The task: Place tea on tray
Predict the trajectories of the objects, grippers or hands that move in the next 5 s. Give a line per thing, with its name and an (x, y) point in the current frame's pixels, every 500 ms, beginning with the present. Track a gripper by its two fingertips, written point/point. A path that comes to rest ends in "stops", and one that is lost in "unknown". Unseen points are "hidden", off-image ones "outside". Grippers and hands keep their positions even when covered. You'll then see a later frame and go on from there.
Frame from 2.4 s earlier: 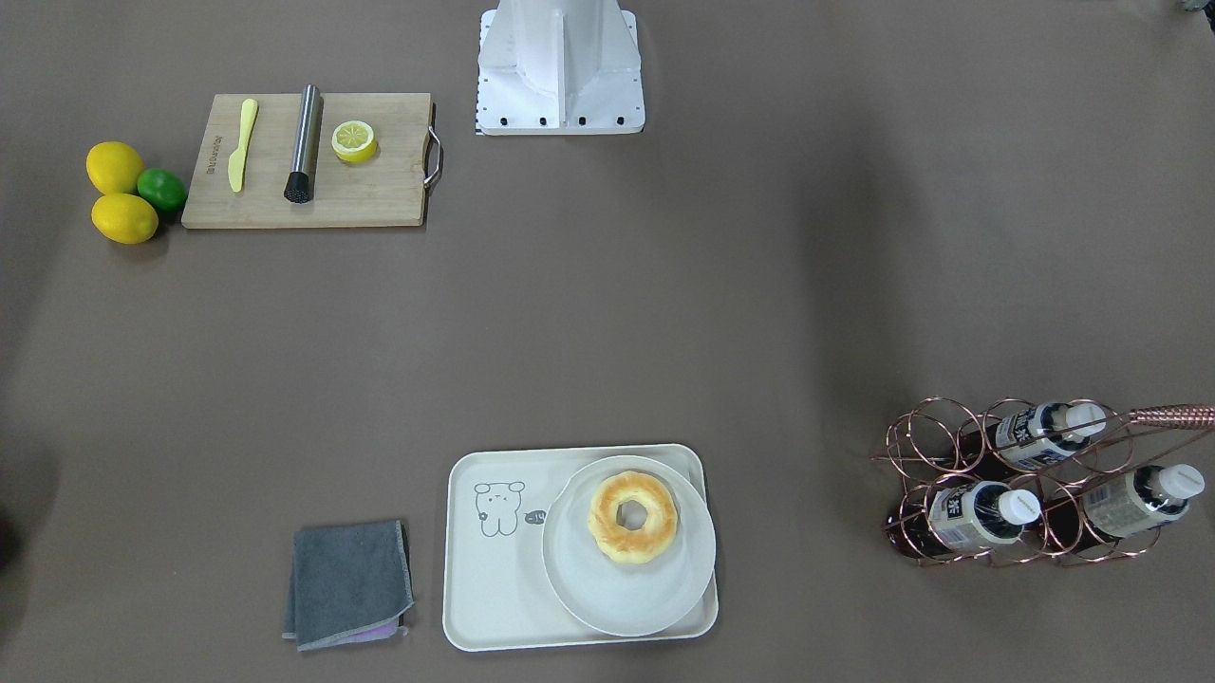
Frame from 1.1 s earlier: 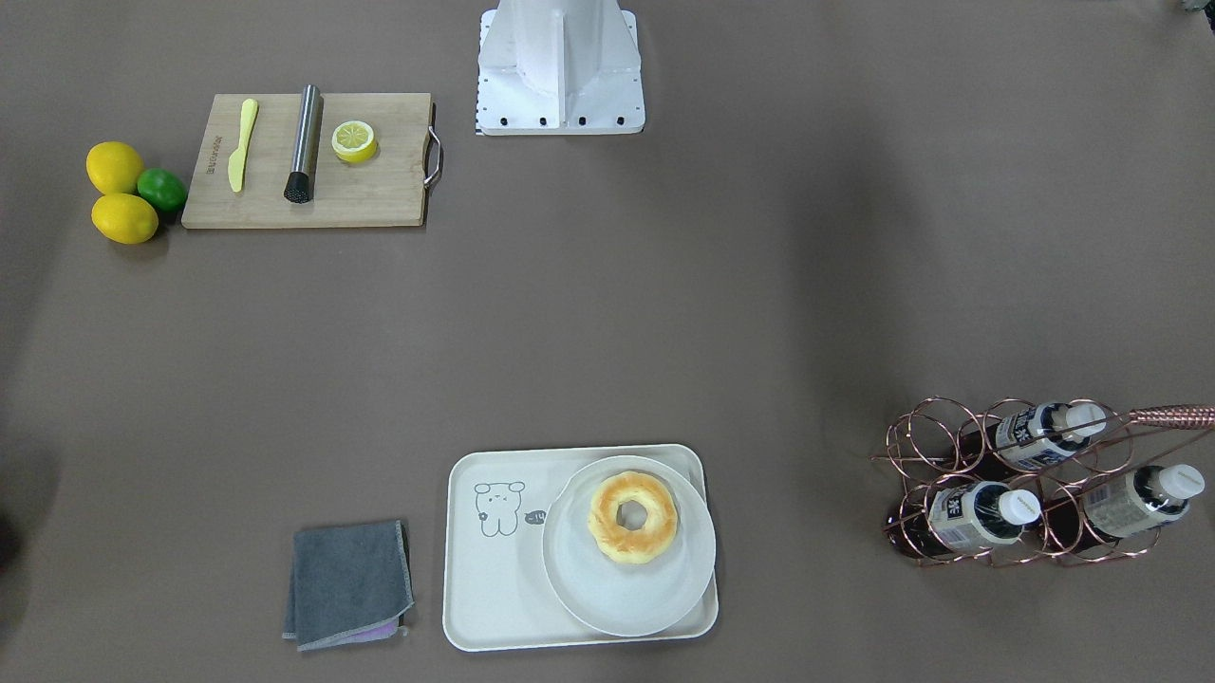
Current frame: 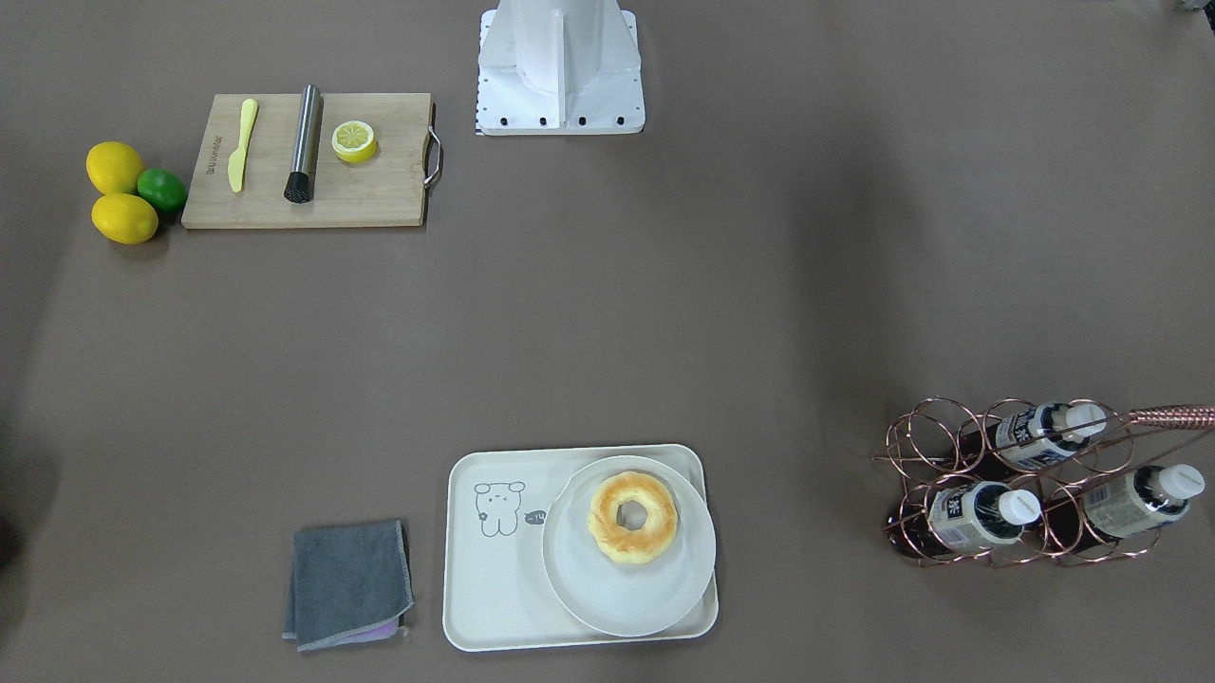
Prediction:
robot's left gripper: outside outside outside outside outside outside outside/(1162, 259) (1196, 280)/(1106, 264) (1132, 281)/(1049, 275) (1134, 330)/(1047, 332) (1120, 364)/(1033, 366)

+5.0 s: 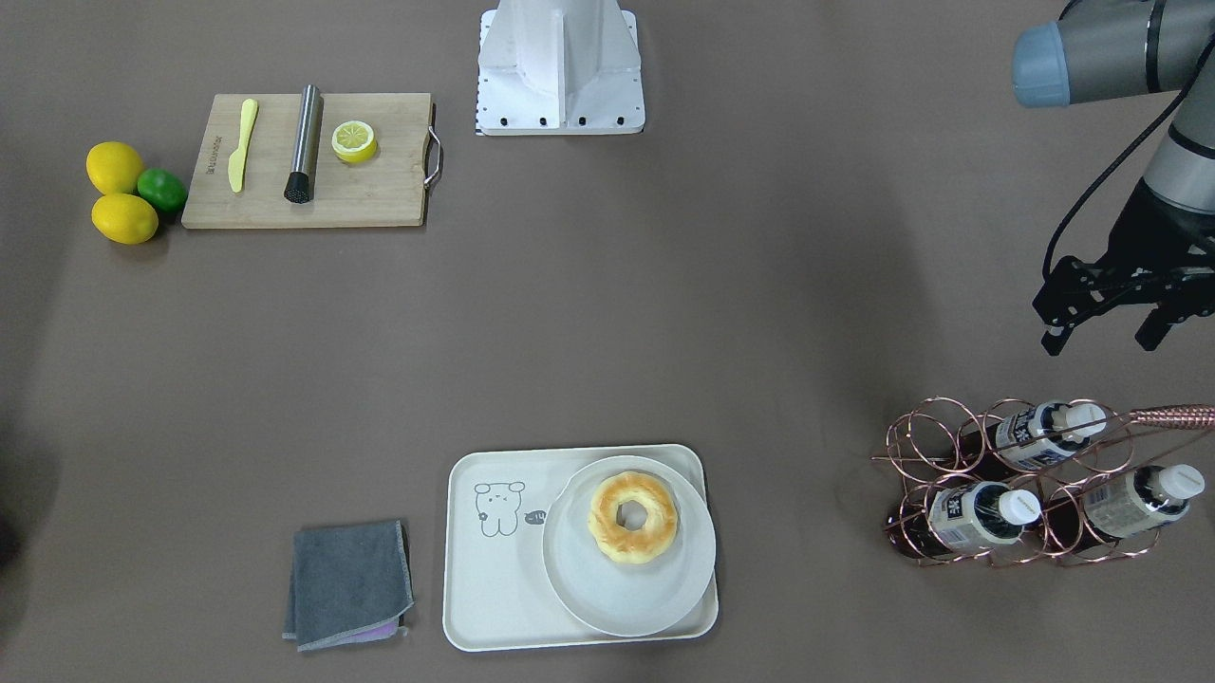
tea bottle with white cap: (1025, 436) (1025, 436) (1025, 436) (1025, 436) (1026, 436) (1053, 417) (1080, 397) (1069, 371) (990, 330) (884, 294) (691, 268)
robot's left gripper: (1118, 367)/(1031, 369) (1107, 402)/(1024, 401) (1097, 415)/(1024, 413) (1093, 421)/(1031, 419) (1086, 424)/(1055, 423) (1120, 421)/(1088, 420) (1161, 407)/(1126, 405) (1201, 342)/(1163, 341) (1058, 282)/(1025, 280) (821, 214)/(790, 216) (654, 209)/(625, 213)

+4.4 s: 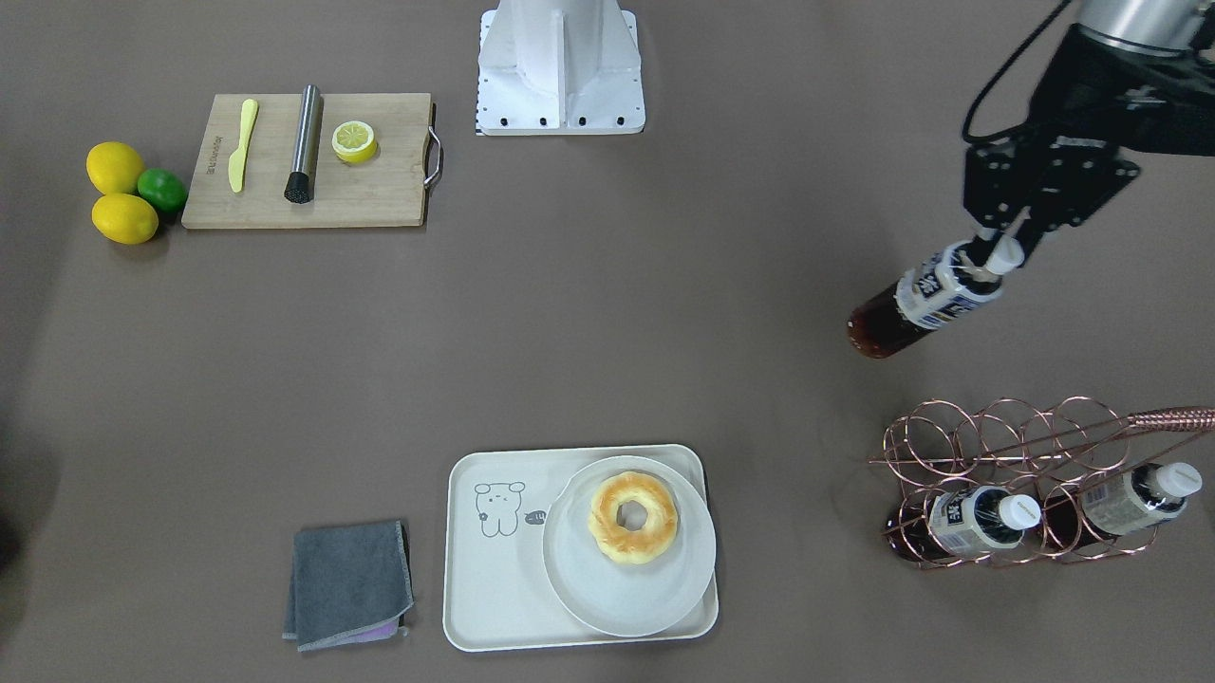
tea bottle with white cap: (930, 300) (737, 274) (567, 251) (562, 254) (564, 260) stops
robot's left gripper: (870, 227)/(839, 228) (692, 209)/(662, 213) (590, 205)/(562, 210) (581, 207)/(553, 211) (588, 217)/(561, 222) (604, 215)/(550, 224) (611, 217)/(531, 222) (716, 244)/(632, 243) (793, 276)/(712, 276) (952, 255)/(872, 261) (1161, 253)/(1067, 259)

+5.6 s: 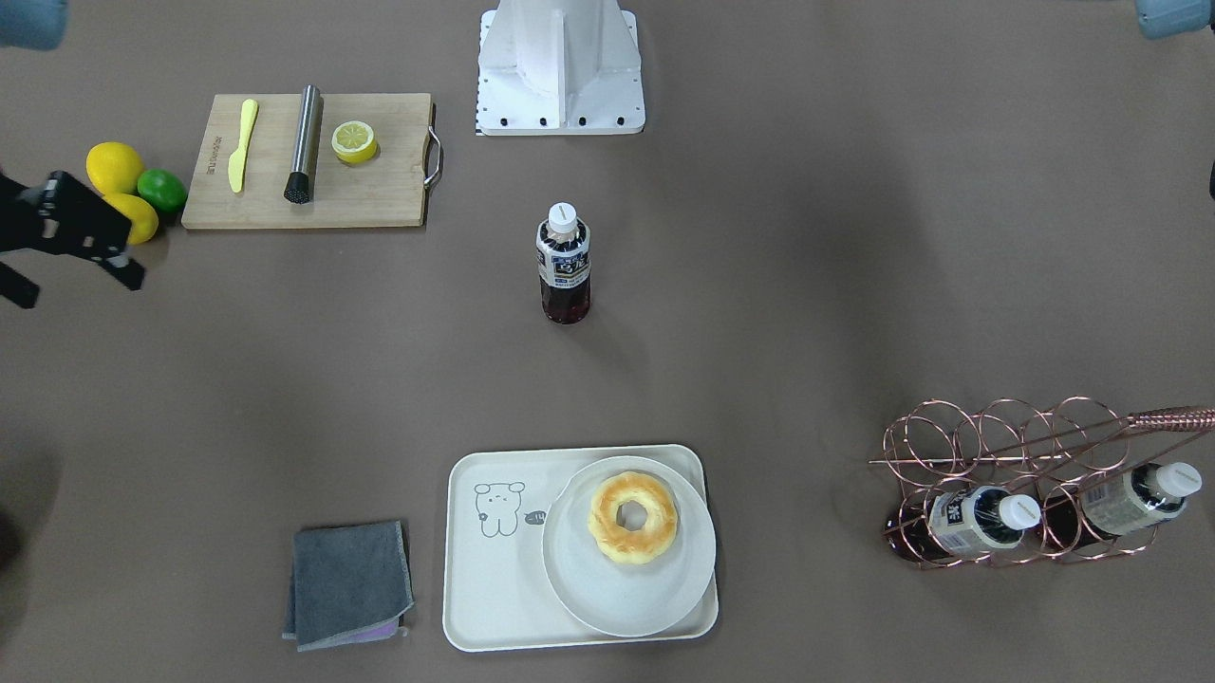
robot's right gripper: (151, 283)/(52, 301) (357, 252)/(261, 265) (483, 208)/(388, 213) (550, 213)/(461, 216) (601, 215)/(515, 220) (613, 227)/(531, 234) (602, 226)/(526, 231) (599, 221)/(526, 226) (597, 219)/(532, 222) (591, 222)/(537, 224) (587, 223)/(539, 224)

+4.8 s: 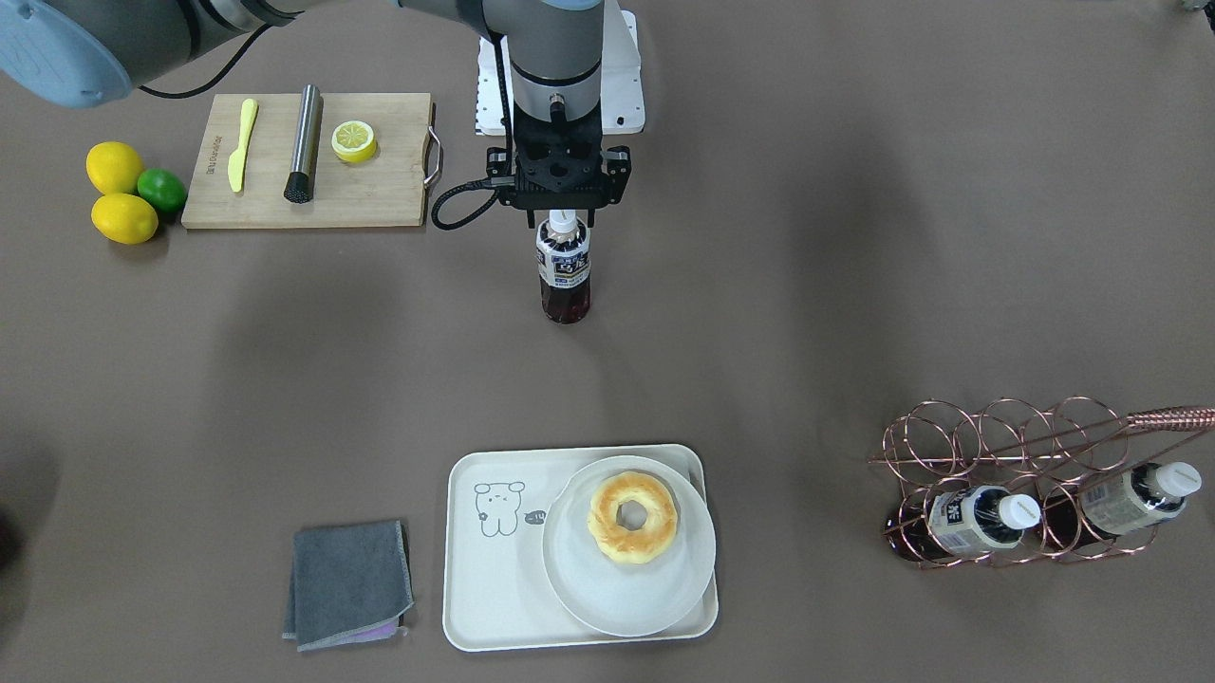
tea bottle with white cap: (564, 266) (563, 266) (562, 266) (551, 296) (519, 384) (487, 471) (473, 522) (483, 522) stops
robot's right gripper: (589, 223)/(535, 225) (575, 223)/(548, 224) (576, 217)/(547, 218) (544, 243)/(512, 244) (466, 381)/(429, 381) (442, 492)/(405, 492) (478, 486)/(443, 487) (489, 488)/(455, 489) (492, 495)/(456, 497) (522, 488)/(425, 492) (499, 390)/(392, 387)

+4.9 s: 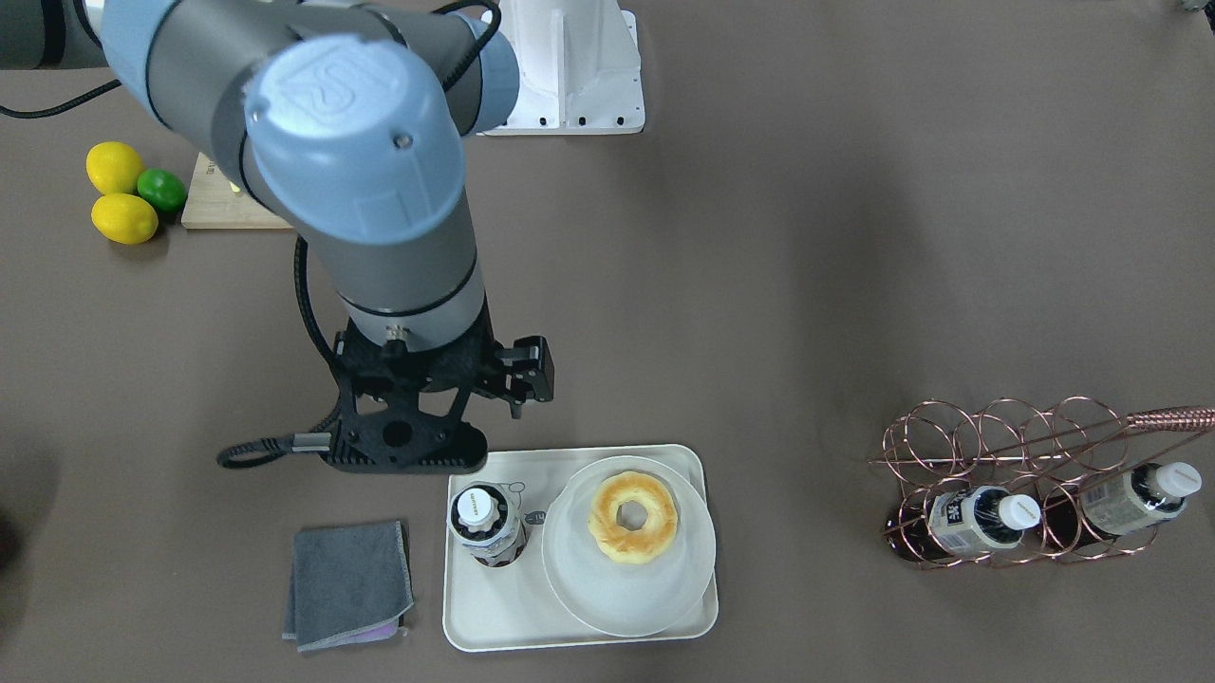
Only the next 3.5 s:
robot's right gripper: (515, 416)/(409, 415) (318, 305)/(207, 300) (39, 298)/outside outside outside outside stops

